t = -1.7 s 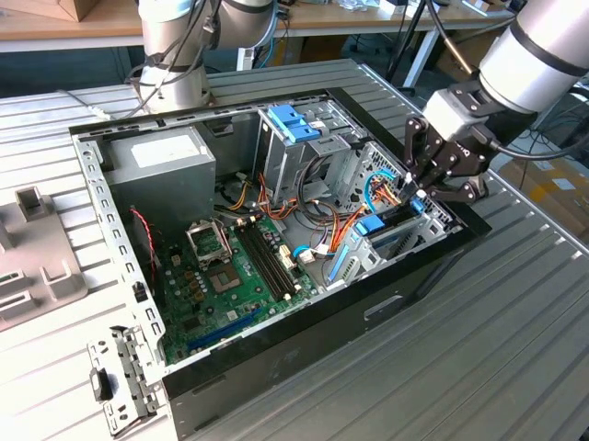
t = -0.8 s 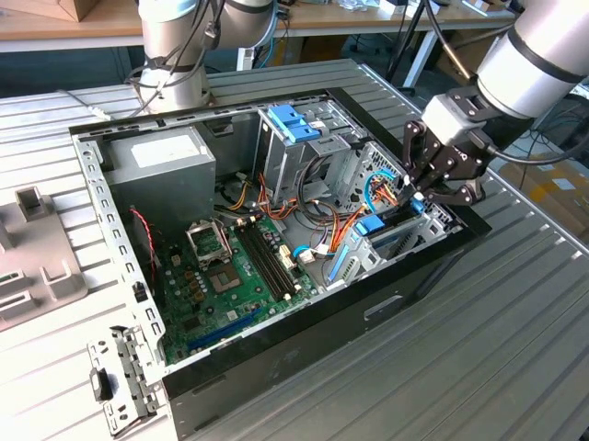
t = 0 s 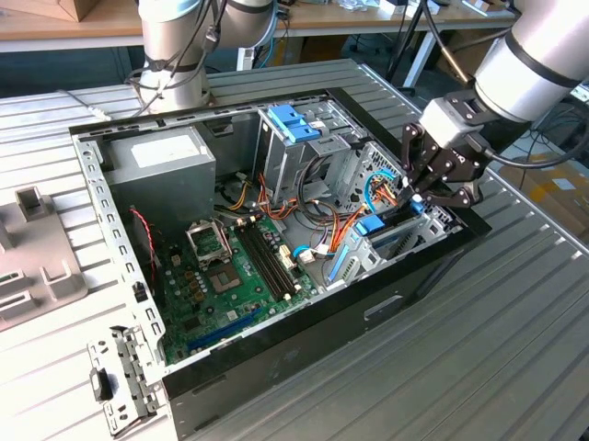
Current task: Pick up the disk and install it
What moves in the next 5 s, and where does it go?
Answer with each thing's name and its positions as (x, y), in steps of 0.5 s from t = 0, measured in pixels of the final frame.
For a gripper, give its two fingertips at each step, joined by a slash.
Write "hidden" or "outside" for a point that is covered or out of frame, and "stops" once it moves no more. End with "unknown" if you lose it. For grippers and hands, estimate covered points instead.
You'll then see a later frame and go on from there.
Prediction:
gripper: (406, 202)/(407, 202) (406, 203)/(406, 204) (406, 203)/(406, 204) (411, 197)/(411, 197) (415, 194)/(415, 195) (419, 191)/(419, 192) (422, 189)/(422, 189) (422, 188)/(422, 189) (422, 188)/(422, 189) (421, 187)/(423, 190) (416, 180)/(429, 197)

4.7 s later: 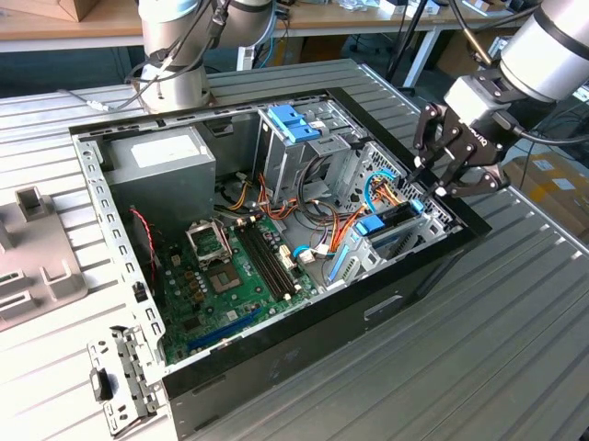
gripper: (419, 185)/(425, 193) (415, 179)/(430, 198) (412, 174)/(426, 192) (408, 170)/(422, 189) (404, 172)/(418, 191) (399, 173)/(414, 192) (398, 175)/(413, 194) (398, 175)/(413, 194) (401, 180)/(409, 190) (404, 183)/(406, 187) (405, 184)/(407, 188)

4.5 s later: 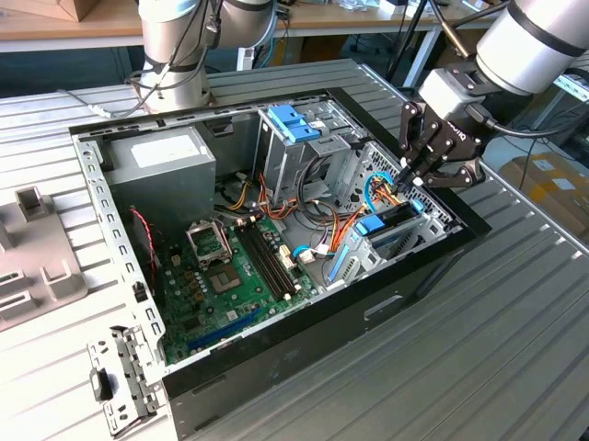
gripper: (404, 183)/(406, 187) (405, 184)/(407, 188) (402, 187)/(405, 191) (399, 192)/(402, 196) (395, 194)/(398, 198) (398, 193)/(401, 197) (404, 191)/(407, 195) (403, 192)/(406, 195) (401, 194)/(404, 198) (400, 196)/(402, 200) (398, 198)/(401, 202)

